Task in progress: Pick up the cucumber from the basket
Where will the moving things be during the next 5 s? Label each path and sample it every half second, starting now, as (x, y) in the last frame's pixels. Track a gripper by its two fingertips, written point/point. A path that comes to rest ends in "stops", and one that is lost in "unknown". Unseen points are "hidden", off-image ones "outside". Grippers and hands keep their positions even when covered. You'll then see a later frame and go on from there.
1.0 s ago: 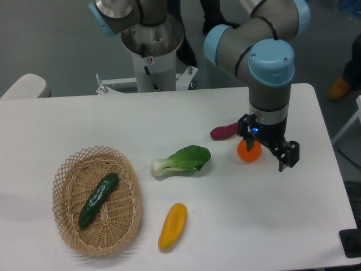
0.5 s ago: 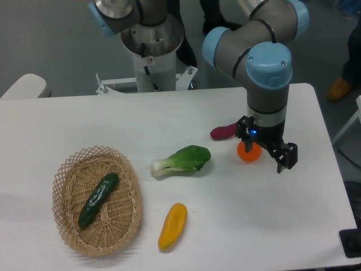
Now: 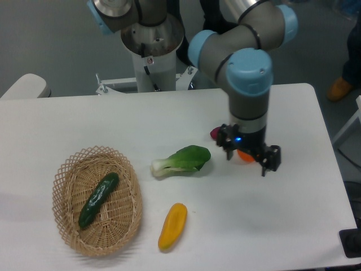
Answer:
dark green cucumber: (98, 199) (98, 199) (98, 199) (98, 199) (98, 199) (98, 199) (98, 202) (132, 205) (179, 192) (226, 178) (253, 170)
gripper: (266, 172)/(233, 158) (204, 182)/(169, 176) (141, 179)/(111, 170) (112, 188)/(84, 177) (111, 193)/(85, 182) (104, 195)/(93, 191) (102, 196)/(96, 194) (135, 200)/(129, 197) (205, 187)/(199, 184) (253, 170)/(247, 166) (263, 166)/(257, 163)

